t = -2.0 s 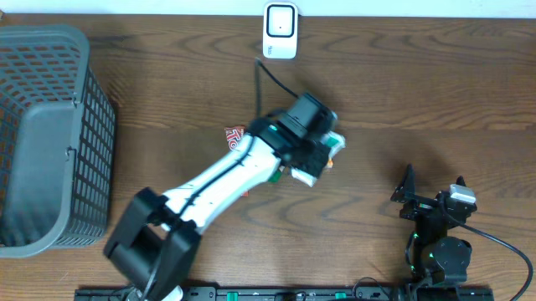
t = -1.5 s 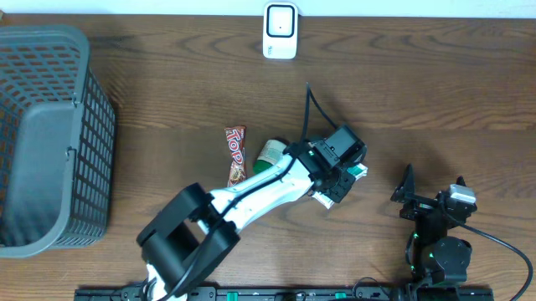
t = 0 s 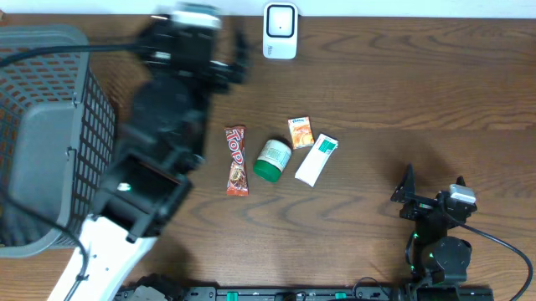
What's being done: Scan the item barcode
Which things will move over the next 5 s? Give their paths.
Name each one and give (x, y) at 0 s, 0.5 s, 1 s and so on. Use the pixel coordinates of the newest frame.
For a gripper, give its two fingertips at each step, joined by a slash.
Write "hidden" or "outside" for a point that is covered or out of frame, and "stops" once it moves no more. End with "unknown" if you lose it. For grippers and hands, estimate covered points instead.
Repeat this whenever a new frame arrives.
robot's left gripper: (171, 13)/(237, 21) (39, 28)/(108, 23) outside/(86, 79) outside/(8, 261) outside outside outside outside/(41, 228) (63, 185)/(114, 164) (95, 187)/(134, 164) (93, 199)/(122, 170)

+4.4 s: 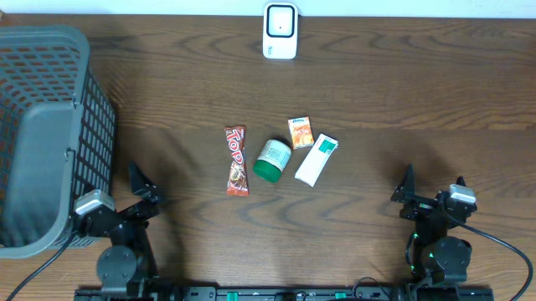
robot's left gripper: (91, 184)/(132, 162) (94, 198)/(124, 169) (94, 203)/(122, 173) stops

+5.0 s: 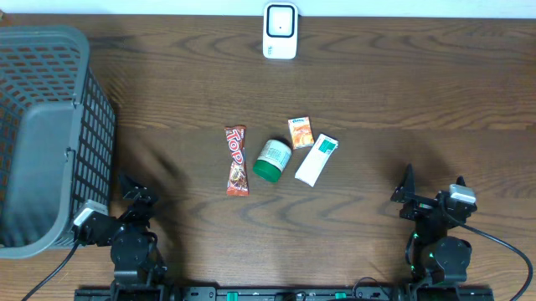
robot's right gripper: (412, 165)/(457, 177) (405, 164)/(450, 172) (385, 166)/(429, 167) (333, 144)/(370, 141) (304, 160)/(336, 168) (311, 158)/(346, 174) (308, 161)/(342, 178) (302, 147)/(334, 163) (302, 146)/(334, 160) (306, 149)/(335, 158) (308, 147)/(335, 155)

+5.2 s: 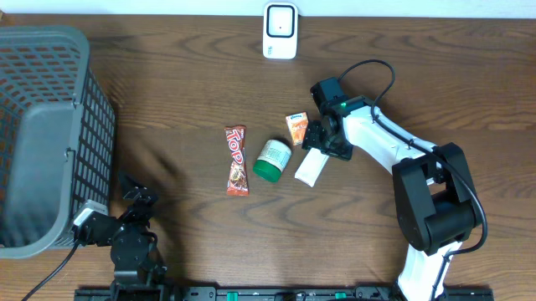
white and green box: (317, 160) (317, 160) (317, 162) (312, 171) (307, 180) (310, 178) (330, 169) (349, 163) (358, 167) (346, 174) (333, 178)
robot's right gripper: (309, 147)/(334, 154) (304, 147)/(333, 156) (311, 154)/(327, 160) (299, 160)/(310, 165) (302, 173)/(311, 181) (312, 169)/(318, 179) (322, 159)/(325, 169) (362, 146)/(366, 158) (366, 161)/(369, 174) (354, 167)/(356, 182) (339, 172)/(340, 187)

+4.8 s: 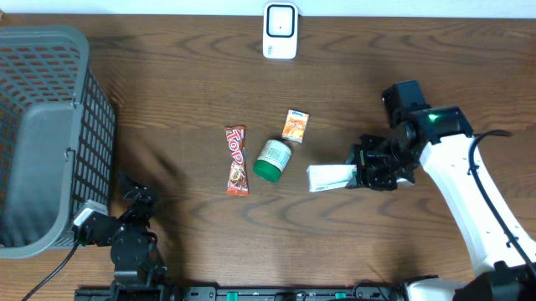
white and green box: (337, 176) (327, 180) (325, 176) (317, 134) (308, 75) (298, 31) (295, 26) (289, 20) (283, 14) (280, 25) (313, 56)
robot's right gripper: (346, 169)/(347, 185) (334, 176)/(336, 189) (334, 173)/(335, 185) (320, 124)/(325, 135) (311, 59)/(316, 66) (303, 18)/(306, 23) (302, 5)/(304, 12) outside/(307, 3) outside/(298, 3) (283, 25)/(288, 30) (310, 32)/(319, 37)

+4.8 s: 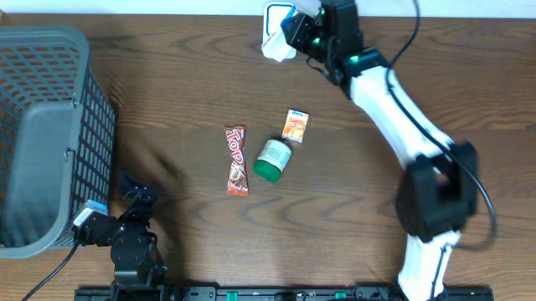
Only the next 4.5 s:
white and green box: (284, 38) (357, 83) (455, 122) (520, 166) (528, 197) stops
robot's right gripper: (288, 23)/(296, 28) (362, 70)/(371, 76) (470, 104)/(479, 111) outside outside outside (362, 61)/(398, 80) (287, 91)/(322, 103) (287, 115)/(322, 103) (291, 130)/(316, 104)

